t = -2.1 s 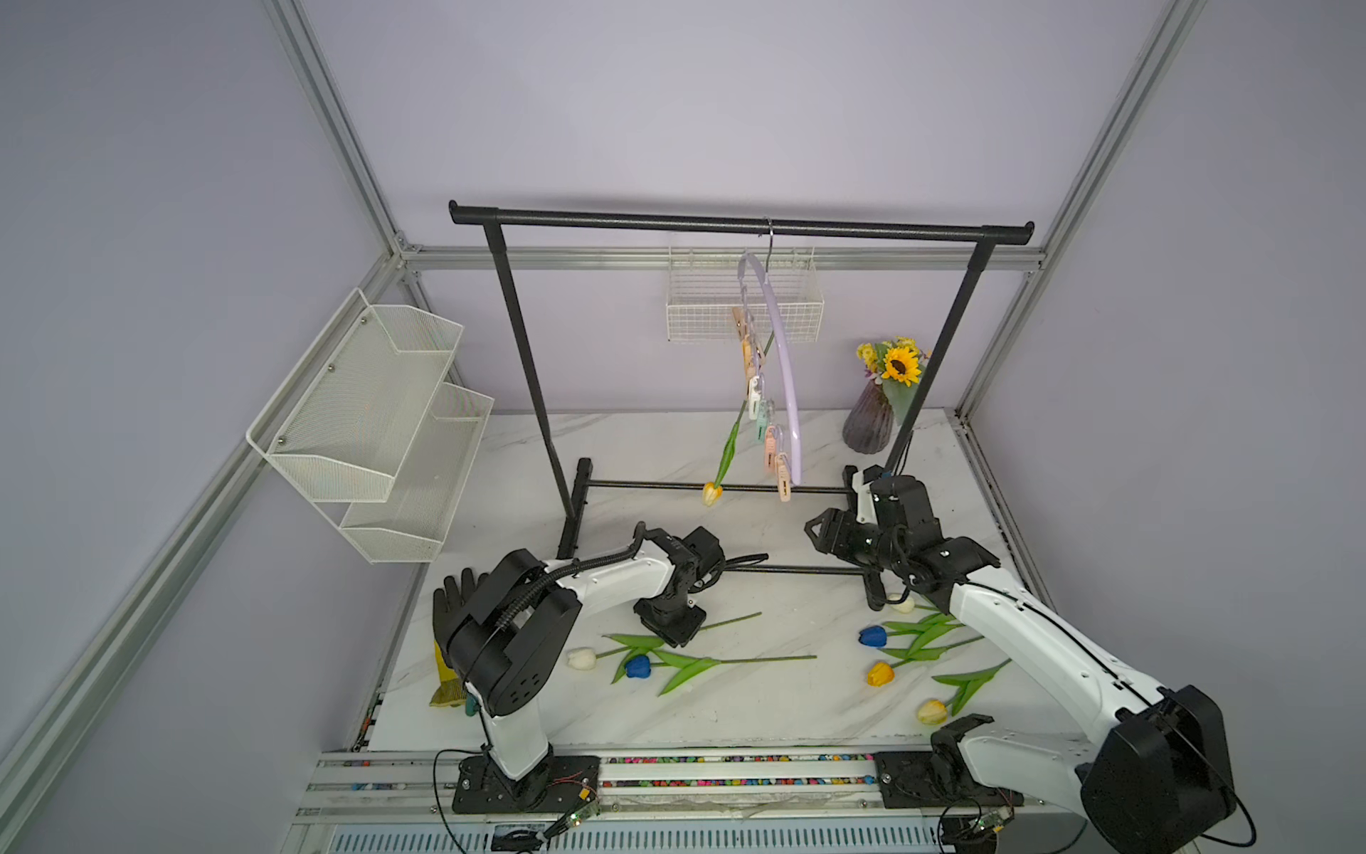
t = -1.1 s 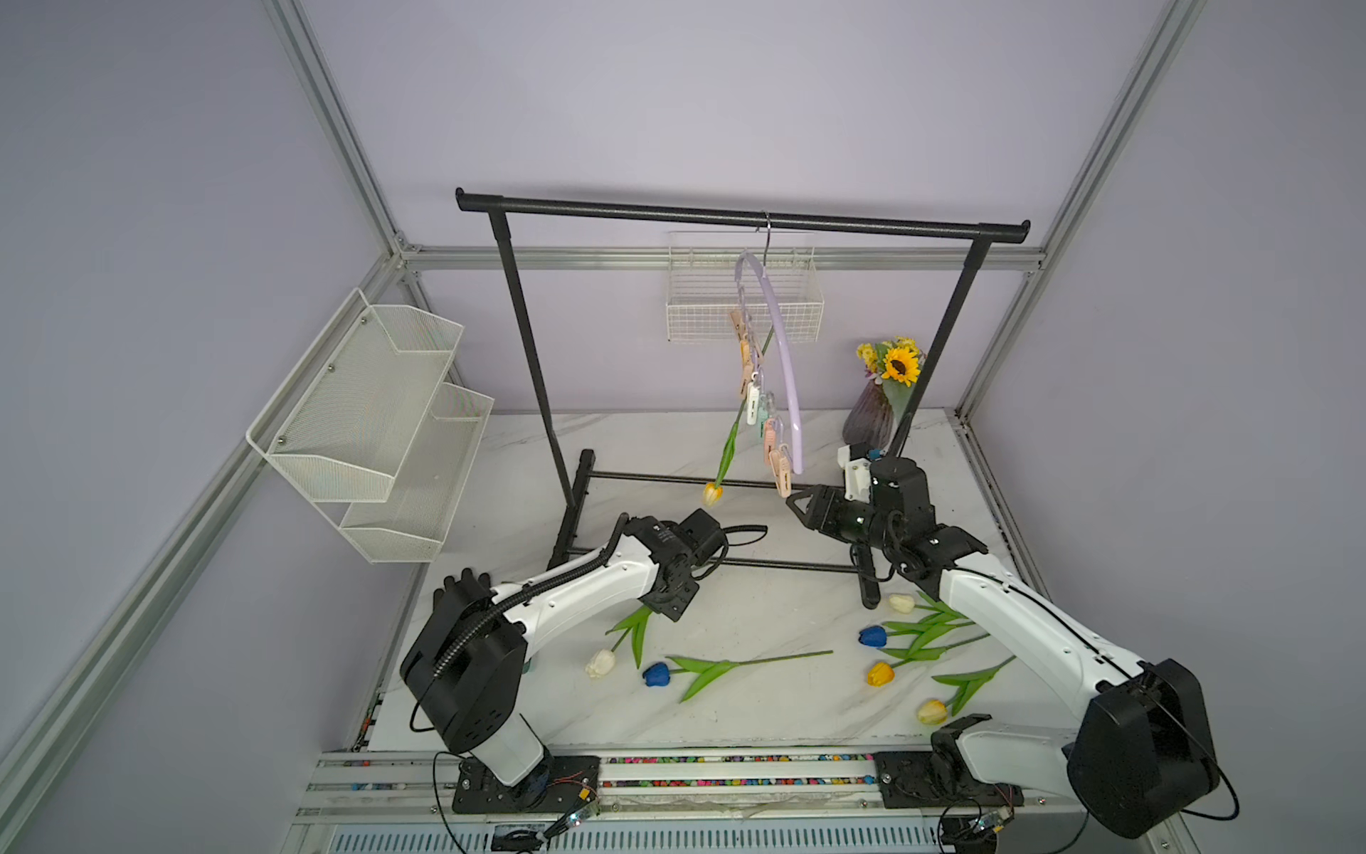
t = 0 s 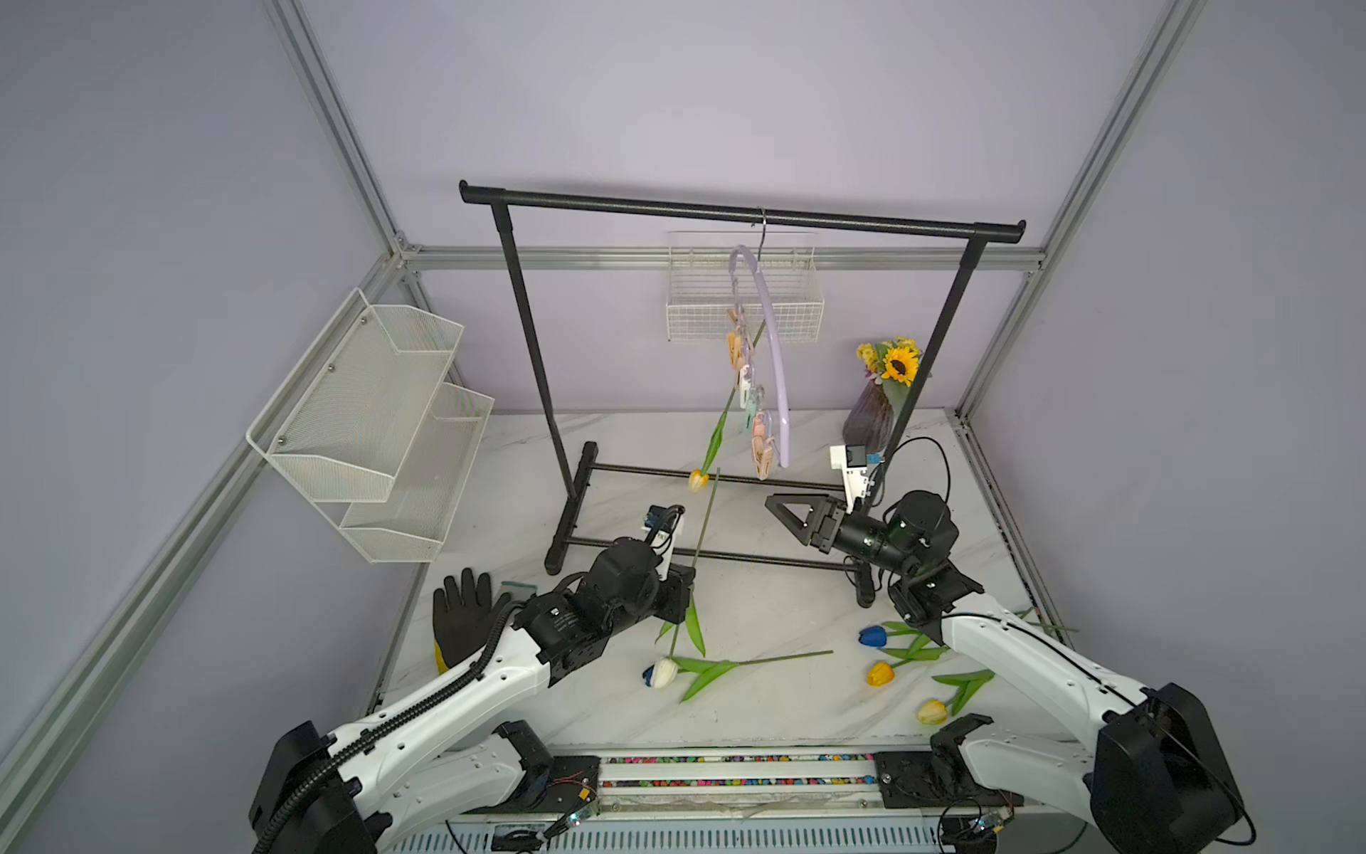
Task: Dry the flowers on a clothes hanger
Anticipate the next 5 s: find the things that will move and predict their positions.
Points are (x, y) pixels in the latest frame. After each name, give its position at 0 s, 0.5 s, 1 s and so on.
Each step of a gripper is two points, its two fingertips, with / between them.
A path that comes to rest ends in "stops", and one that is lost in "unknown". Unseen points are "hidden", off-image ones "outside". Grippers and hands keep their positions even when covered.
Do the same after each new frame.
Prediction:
white tulip: (685, 604) (706, 598) (726, 593) (730, 590) (730, 589) (735, 583) (764, 556) (797, 513) (821, 462) (803, 395) (762, 373)
yellow tulip: (719, 427) (719, 427) (719, 427) (725, 428) (724, 428) (722, 428) (725, 426) (724, 418) (727, 412) (736, 408) (722, 399)
robot's left gripper: (692, 572)/(694, 573) (717, 562)/(719, 563) (735, 554)/(737, 555) (736, 552)/(737, 552) (735, 552)/(737, 553) (729, 548)/(742, 555) (670, 516)/(712, 531) (622, 452)/(670, 460) (649, 404)/(691, 420) (682, 356)/(711, 373) (684, 348)/(710, 363)
robot's right gripper: (768, 501)/(774, 499) (758, 519)/(758, 509) (740, 538)/(740, 529) (746, 536)/(751, 526) (734, 541)/(735, 537) (736, 536)/(737, 535) (775, 524)/(777, 523) (823, 479)/(826, 479) (840, 438)/(843, 438) (806, 369)/(809, 369) (772, 335)/(775, 335)

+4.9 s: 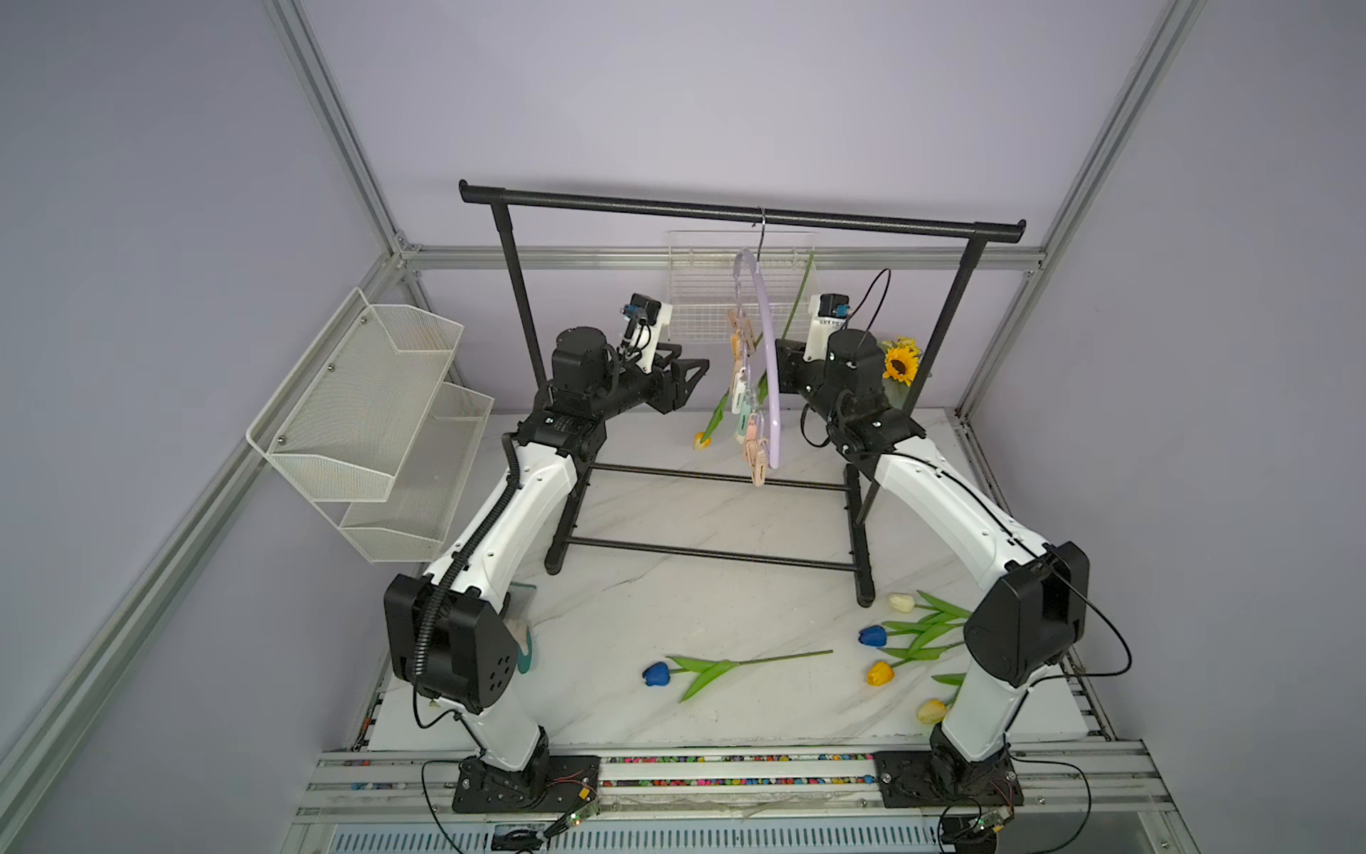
white tulip: (768, 378) (737, 358) (712, 368) (702, 377) (700, 376) (700, 376) (700, 376) (702, 378) (702, 378) (711, 385) (723, 402)
yellow tulip: (726, 399) (707, 402) (686, 414) stops
robot's left gripper: (682, 349)/(708, 364) (684, 352)/(711, 369) (661, 339)/(693, 355) (669, 346)/(699, 358) (686, 341)/(710, 351) (700, 349)/(720, 357) (698, 342)/(720, 349) (696, 339)/(719, 345) (703, 343)/(720, 347) stops
robot's right gripper: (778, 342)/(780, 342) (739, 324)/(741, 324) (716, 326)/(718, 326) (703, 333)/(705, 333) (700, 332)/(702, 332) (701, 332)/(702, 332) (702, 333)/(703, 333) (703, 336)/(705, 335) (704, 336)/(705, 335) (712, 343)/(714, 343) (735, 361)/(737, 361)

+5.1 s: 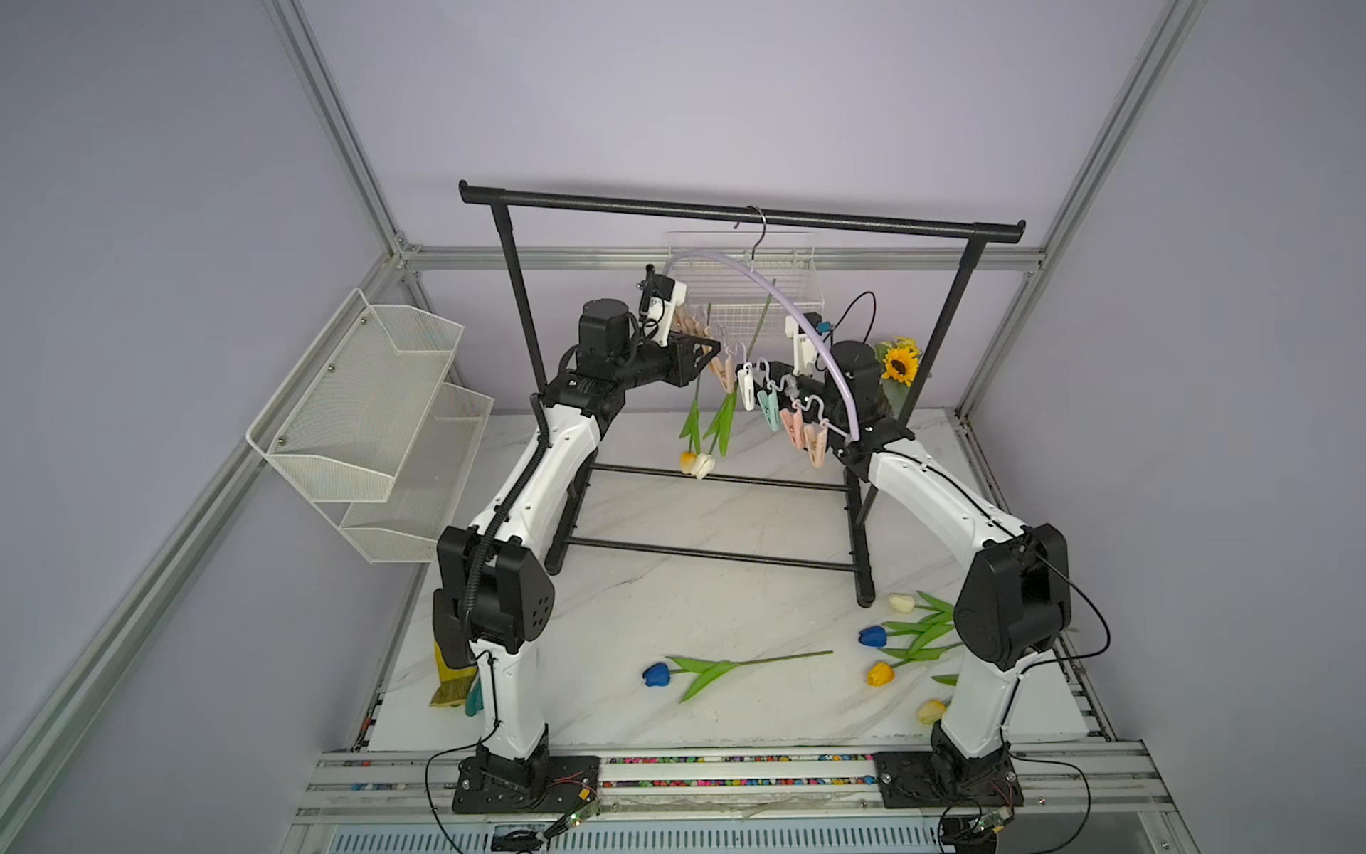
white tulip: (726, 406) (702, 444) (696, 450) (696, 445) (696, 440) (696, 439) (705, 433) (732, 414) stops
yellow tulip: (694, 410) (694, 404) (694, 406) (692, 406) (692, 406) (695, 407) (701, 408) (730, 415) stops
robot's left gripper: (710, 342)/(720, 345) (712, 340)/(719, 342) (713, 341)/(720, 342) (713, 341)/(720, 343) (714, 341)/(720, 342) (706, 339)/(727, 344) (696, 344)/(722, 351) (685, 357)/(712, 364) (679, 407)/(704, 411) (719, 528)/(745, 542) (754, 637)/(771, 663)
robot's right gripper: (737, 369)/(738, 370) (713, 408)/(714, 408) (704, 414)/(705, 414) (702, 407)/(703, 408) (702, 402)/(703, 402) (702, 401)/(703, 401) (703, 400)/(711, 401) (712, 428)/(727, 428) (729, 455)/(747, 454) (753, 502)/(771, 501) (772, 523)/(794, 524)

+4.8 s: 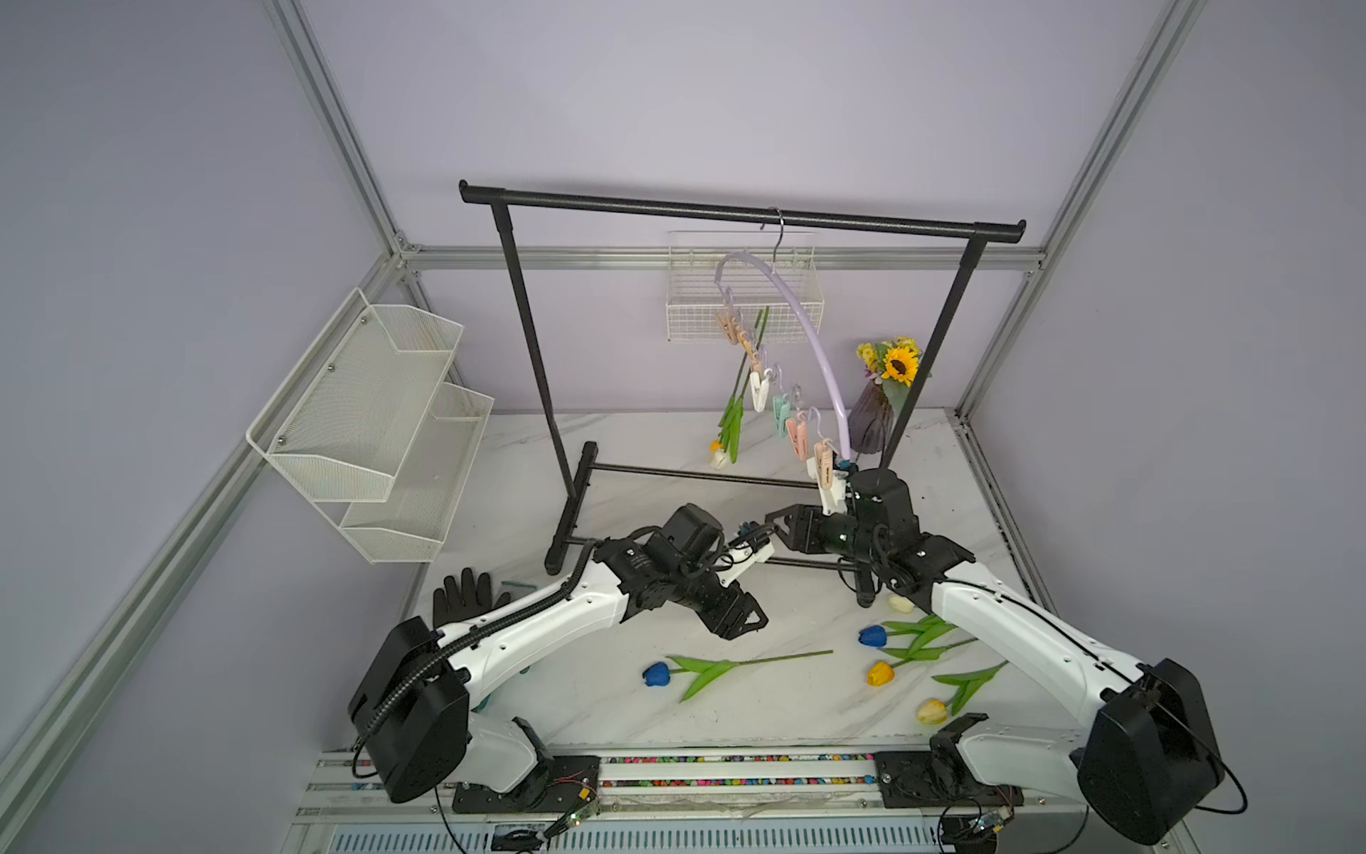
blue tulip: (711, 670) (711, 670) (711, 670) (711, 670) (704, 666) (689, 615) (695, 604) (732, 587) (753, 589) stops
robot's left gripper: (745, 600)/(766, 624) (747, 651)/(760, 673) (744, 657)/(752, 674) (744, 658)/(746, 663) (736, 649)/(736, 651) (719, 589)/(720, 590) (708, 559)/(710, 560) (743, 546)/(744, 547) (764, 549)/(765, 550) stops
robot's right gripper: (766, 519)/(785, 520) (778, 522)/(801, 523) (793, 517)/(816, 519) (802, 519)/(826, 522) (806, 517)/(831, 520) (809, 504)/(834, 505) (782, 522)/(795, 513) (772, 536)/(781, 527) (769, 537)/(773, 532) (769, 531)/(769, 530) (765, 525)/(766, 524)

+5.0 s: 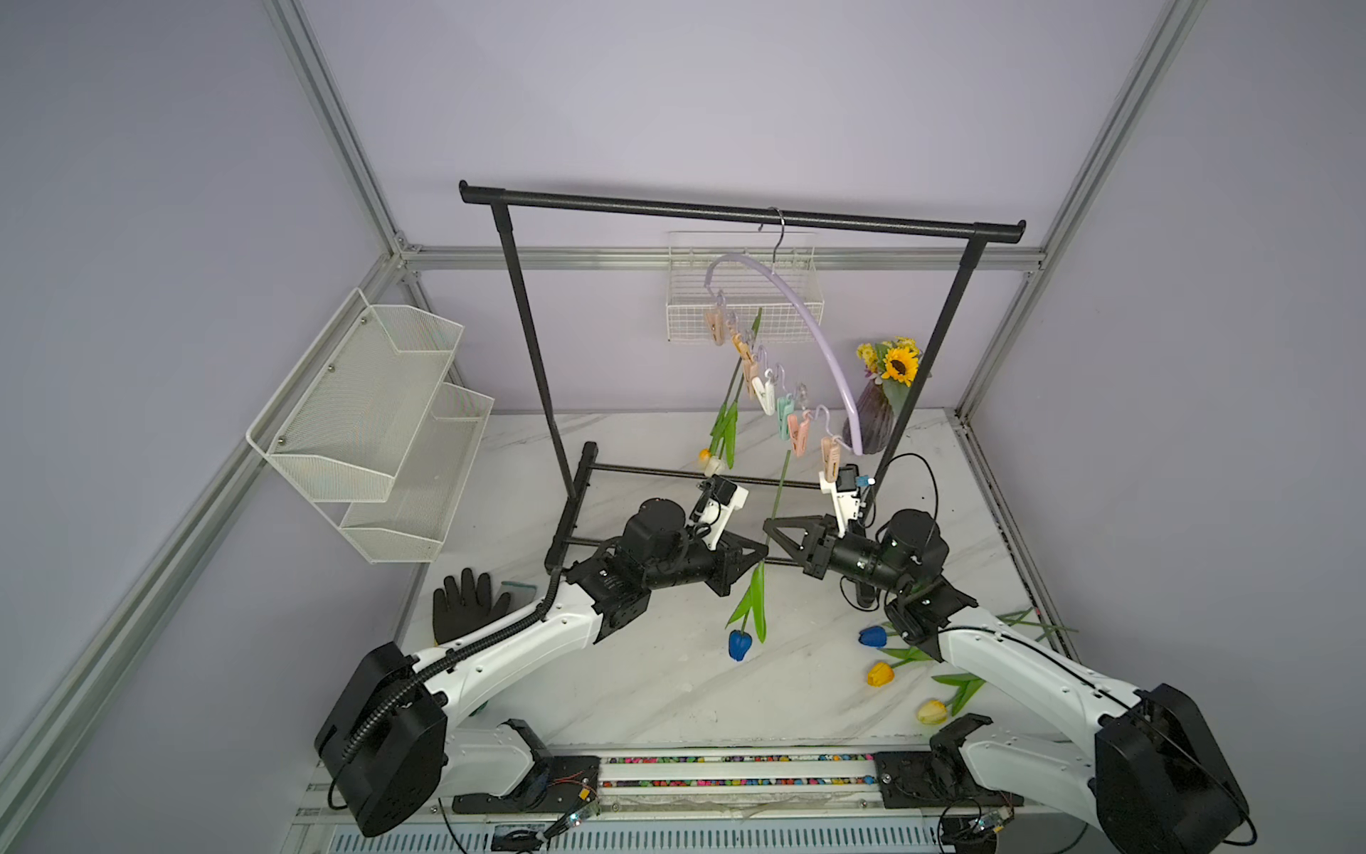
blue tulip: (753, 589) (768, 572) (773, 508) (764, 462) (750, 440) (738, 425) (736, 421) (736, 421) (736, 421) (741, 433) (732, 480)
robot's left gripper: (765, 550)/(766, 550) (726, 520)/(750, 533) (677, 408)/(709, 418) (694, 365)/(728, 376) (724, 357)/(747, 367) (737, 357)/(755, 366) (744, 360)/(758, 367) stops
robot's right gripper: (765, 525)/(766, 524) (783, 514)/(784, 514) (796, 450)/(799, 450) (784, 407)/(786, 407) (757, 376)/(758, 376) (746, 368)/(747, 367) (742, 363)/(744, 362) (742, 363)/(743, 362) (742, 361)/(743, 361) (754, 377)/(755, 377) (746, 424)/(747, 424)

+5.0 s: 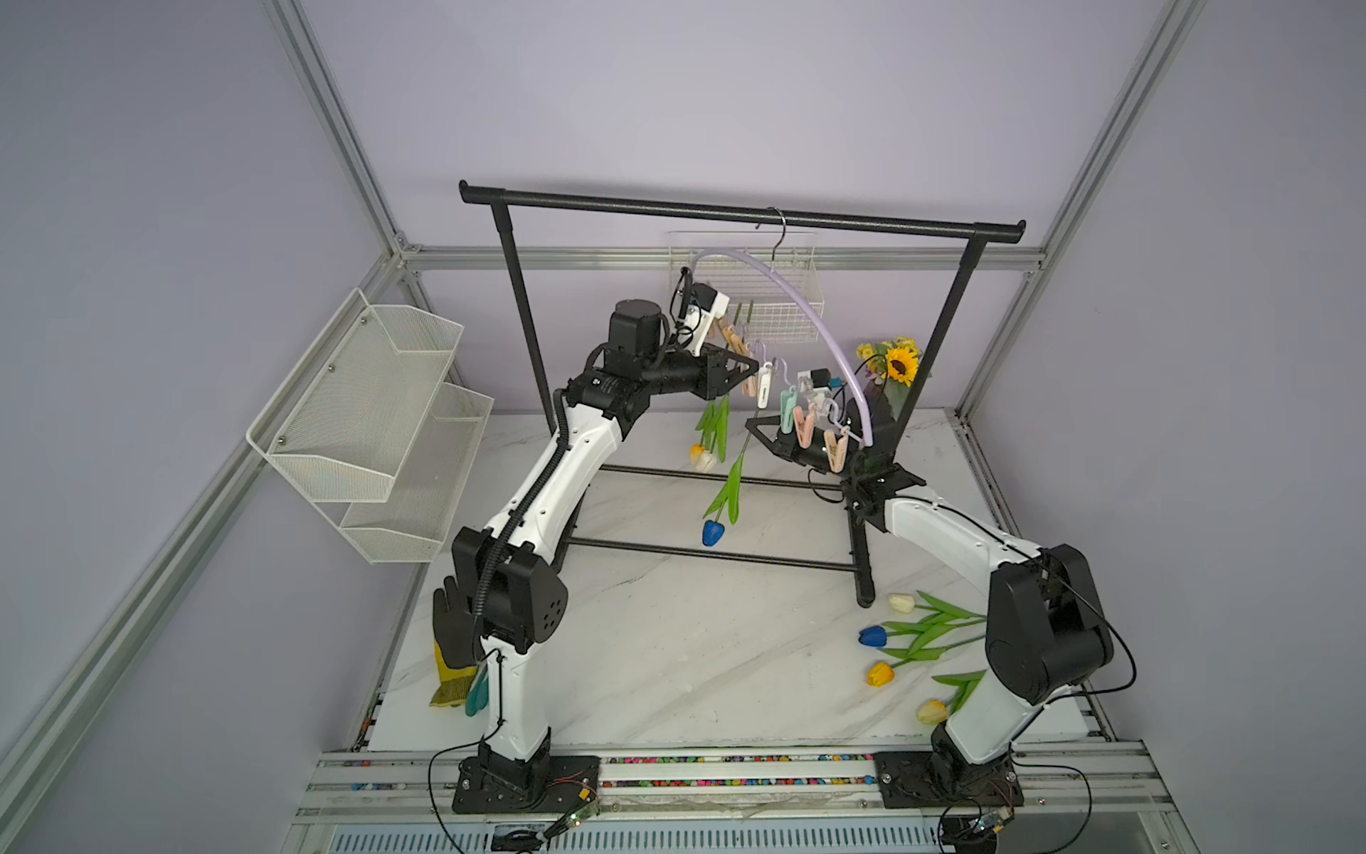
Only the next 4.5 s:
blue tulip: (732, 480) (719, 489) (724, 485) (724, 483) (724, 483) (724, 480) (743, 436) (749, 438) (741, 448) (751, 433)
robot's left gripper: (751, 362)/(757, 364) (752, 361)/(757, 363) (752, 361)/(757, 363) (754, 363)/(758, 365) (750, 367)/(762, 371) (730, 368)/(761, 379) (705, 370)/(740, 382) (688, 430)/(721, 437) (697, 517)/(728, 519) (717, 566)/(748, 572)
robot's right gripper: (746, 424)/(747, 424) (732, 427)/(733, 427) (736, 422)/(737, 423) (737, 420)/(737, 420) (737, 419)/(738, 419) (738, 417)/(740, 418) (756, 438)/(764, 440) (788, 487)/(800, 492) (846, 546)/(869, 564) (945, 589)/(964, 618)

